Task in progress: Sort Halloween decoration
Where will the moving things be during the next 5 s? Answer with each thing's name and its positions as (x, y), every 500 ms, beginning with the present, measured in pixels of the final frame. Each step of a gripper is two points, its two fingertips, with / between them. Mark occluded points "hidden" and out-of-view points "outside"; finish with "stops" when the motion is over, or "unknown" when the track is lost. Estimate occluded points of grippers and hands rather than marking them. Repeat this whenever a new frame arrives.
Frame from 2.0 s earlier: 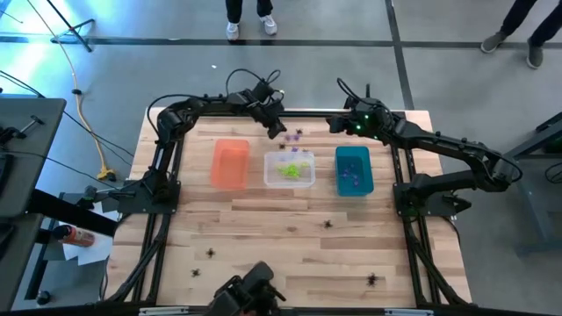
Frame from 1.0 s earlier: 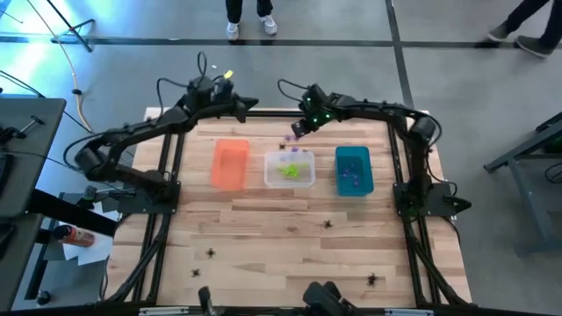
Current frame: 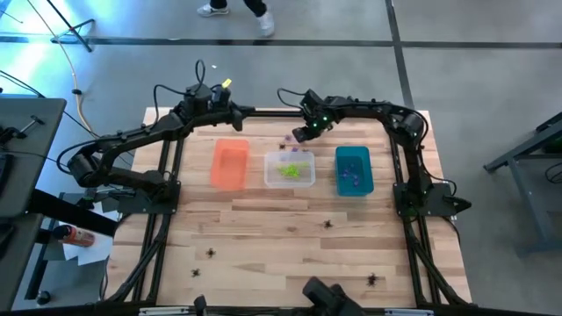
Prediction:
purple toy spider: hidden hidden (323, 138) hidden hidden hidden hidden hidden (339, 142) hidden hidden
robot's right gripper: (303, 141)/(303, 141) (331, 140)/(331, 140) (327, 127)/(327, 127) (320, 135)/(326, 132) (318, 137)/(325, 132) (322, 138)/(326, 135) (325, 127)/(326, 127) (324, 115)/(324, 115) (336, 134)/(336, 134) (352, 159)/(352, 159) (351, 170)/(351, 170)

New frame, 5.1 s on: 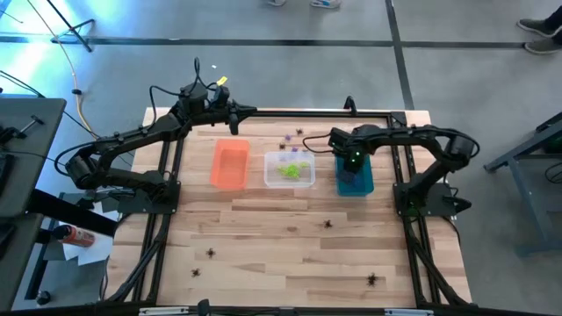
purple toy spider: (288, 138) (288, 138) (288, 138) (288, 138) (288, 138) (288, 138) (288, 138) (288, 138) (288, 138) hidden (310, 114)
robot's left gripper: (257, 110)/(257, 110) (257, 110)/(257, 110) (256, 109)/(256, 109) (257, 107)/(257, 107) (257, 107)/(257, 107) (248, 102)/(248, 102) (246, 101)/(246, 101) (247, 105)/(247, 105) (247, 105)/(247, 105) (247, 105)/(247, 105) (256, 107)/(256, 107)
robot's right gripper: (350, 170)/(350, 170) (350, 170)/(350, 169) (346, 168)/(353, 159) (334, 134)/(341, 125) (325, 129)/(331, 124) (299, 127)/(299, 127) (287, 135)/(293, 134) (286, 138)/(293, 137) (290, 137)/(290, 137) (294, 111)/(294, 111) (313, 113)/(313, 113)

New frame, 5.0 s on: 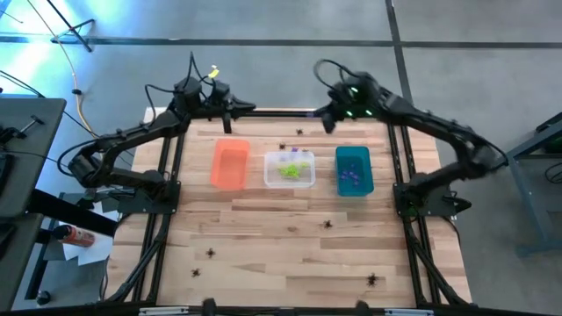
purple toy spider: (310, 114) (328, 130) (342, 147) (351, 163) (354, 169) hidden hidden (356, 163) stops
robot's left gripper: (256, 107)/(256, 107) (271, 127)/(271, 127) (268, 118)/(268, 118) (266, 113)/(266, 113) (263, 107)/(263, 107) (263, 107)/(263, 107) (263, 107)/(263, 107) (261, 106)/(261, 106) (259, 104)/(259, 104) (257, 101)/(257, 101) (251, 112)/(251, 112)
robot's right gripper: (313, 113)/(313, 113) (336, 132)/(336, 132) (337, 136)/(337, 136) (368, 165)/(368, 165) (357, 161)/(357, 161) (353, 159)/(353, 159) (355, 160)/(358, 159) (345, 152)/(352, 151) (329, 133)/(331, 128) (311, 134)/(311, 134) (293, 144)/(293, 144)

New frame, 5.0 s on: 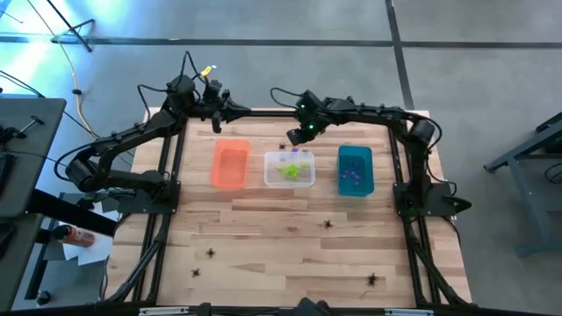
clear plastic container: (290, 169) (289, 174) (287, 178) stops
robot's right gripper: (293, 144)/(293, 144) (292, 149)/(292, 149) (290, 161)/(290, 161) (290, 141)/(290, 140) (291, 145)/(299, 143) (293, 151)/(300, 148) (298, 139)/(298, 139) (312, 125)/(312, 125) (327, 140)/(327, 140) (356, 165)/(356, 165) (353, 167)/(353, 167)

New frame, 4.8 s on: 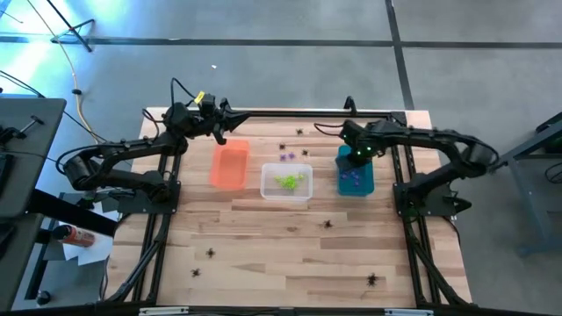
purple toy spider: (292, 155) (292, 155) (292, 155) (292, 155) (292, 155) (292, 155) (292, 155) hidden hidden hidden (320, 127)
robot's left gripper: (251, 114)/(251, 114) (251, 114)/(251, 114) (250, 111)/(250, 111) (256, 117)/(256, 117) (262, 122)/(262, 122) (265, 118)/(265, 118) (263, 123)/(263, 123) (263, 124)/(263, 124) (263, 124)/(263, 124) (259, 125)/(259, 125) (256, 115)/(256, 115)
robot's right gripper: (353, 166)/(353, 166) (350, 168)/(351, 167) (349, 165)/(356, 162) (326, 119)/(330, 115) (317, 118)/(320, 114) (298, 140)/(303, 138) (291, 154)/(296, 152) (291, 158)/(297, 156) (295, 154)/(295, 154) (294, 139)/(294, 139) (324, 129)/(324, 129)

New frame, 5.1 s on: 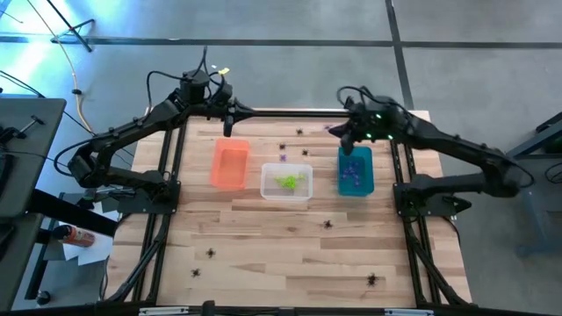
purple toy spider: (327, 128) (358, 164) hidden hidden hidden (350, 177) stops
robot's right gripper: (329, 131)/(329, 131) (366, 166)/(366, 166) (357, 181)/(357, 181) (353, 179)/(353, 179) (351, 182)/(357, 177) (326, 139)/(331, 133) (303, 132)/(306, 124) (298, 138)/(299, 137) (283, 158)/(290, 152) (280, 160)/(286, 154) (285, 156)/(285, 156)

